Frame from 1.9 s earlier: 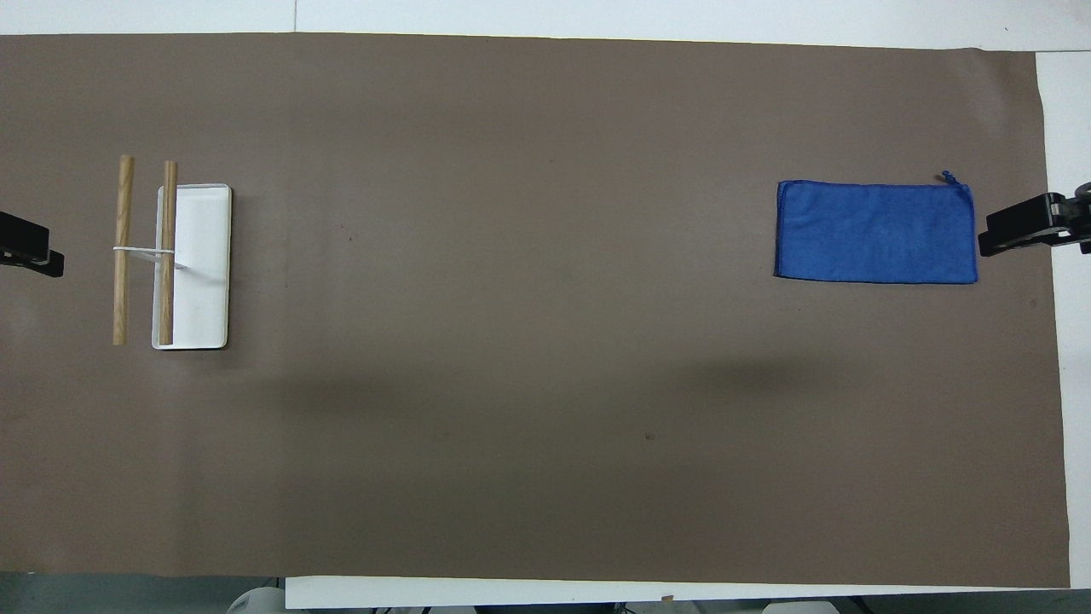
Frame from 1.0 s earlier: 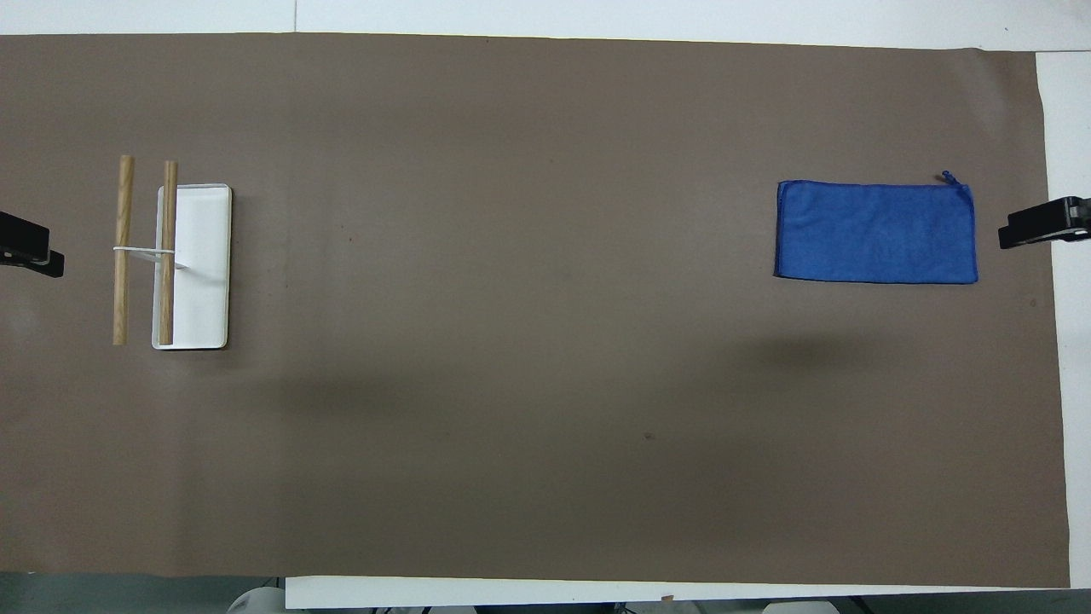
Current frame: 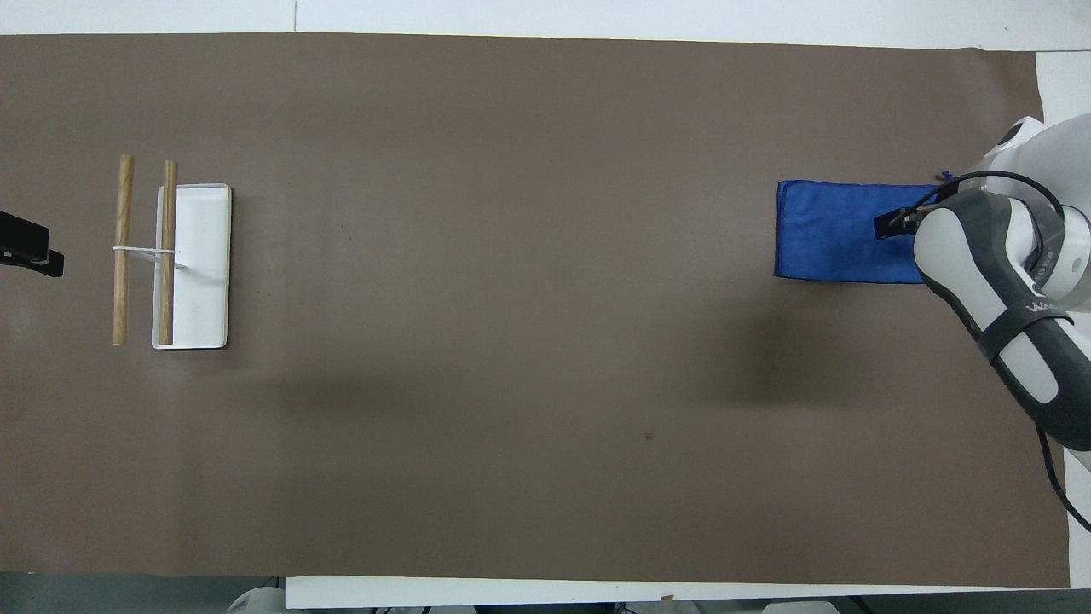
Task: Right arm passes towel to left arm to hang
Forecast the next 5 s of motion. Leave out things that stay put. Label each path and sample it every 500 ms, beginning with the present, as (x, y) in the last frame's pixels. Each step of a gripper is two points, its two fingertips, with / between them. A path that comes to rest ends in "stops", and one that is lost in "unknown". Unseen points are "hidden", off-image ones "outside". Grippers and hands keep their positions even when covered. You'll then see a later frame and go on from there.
blue towel: (876, 232) (876, 232) (876, 232) (876, 233) (871, 238) (834, 258) (756, 291) (634, 293) (502, 274) (468, 272) (462, 274)
robot's left gripper: (50, 266)/outside (50, 266)/outside (50, 266)/outside (50, 266)/outside (50, 266)/outside (50, 266)/outside (74, 229)/outside (210, 166)/(191, 257) (364, 174)/(373, 261) (421, 195)/(427, 273) (431, 214)/(431, 261)
robot's right gripper: (937, 221)/(877, 230) (928, 221)/(870, 229) (916, 232)/(862, 238) (905, 234)/(863, 240) (883, 240)/(873, 241) (862, 254)/(852, 254) (776, 273)/(765, 268) (649, 270)/(639, 259) (528, 253)/(521, 239) (481, 256)/(475, 241) (482, 255)/(476, 240)

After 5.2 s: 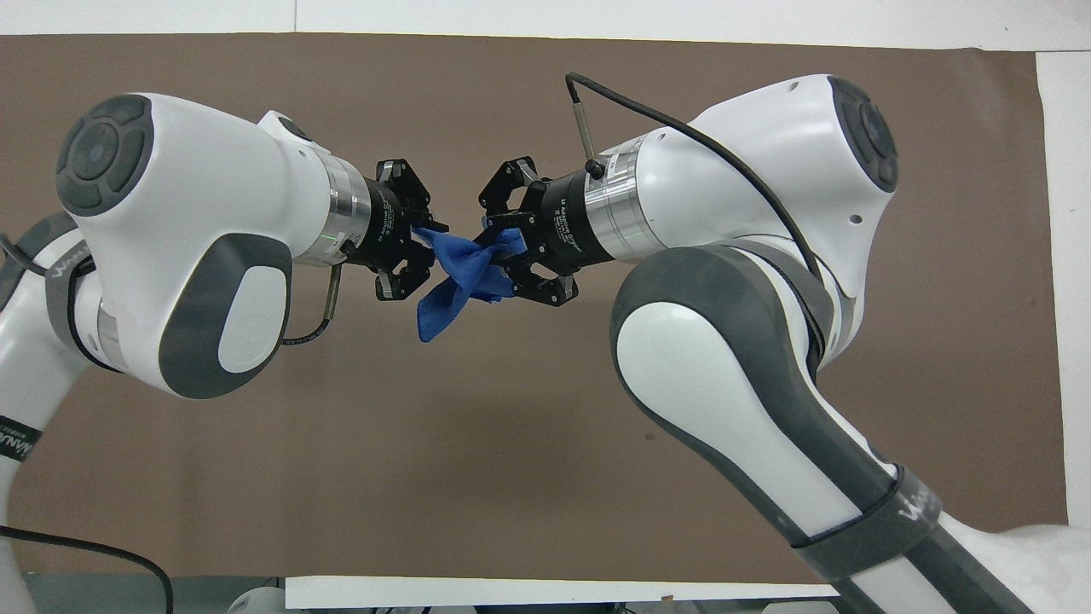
blue towel: (464, 275) (462, 276) (421, 240) (347, 216) (253, 193) (177, 182) (135, 182) (132, 199) (143, 209) (159, 218) (165, 222)
robot's left gripper: (435, 228)/(435, 251) (434, 237)/(434, 239) (416, 223)/(416, 225) (309, 180)/(309, 182) (201, 172)/(202, 174) (87, 152)/(87, 154) (36, 135)/(36, 137) (20, 194)/(20, 196) (52, 236)/(51, 238) (47, 246)/(31, 273) (1, 220)/outside
robot's right gripper: (482, 255)/(476, 240) (482, 256)/(476, 240) (509, 285)/(473, 215) (699, 271)/(624, 253) (915, 223)/(831, 219) (1044, 227)/(949, 223) (1049, 235)/(952, 230) (1049, 239)/(954, 233) stops

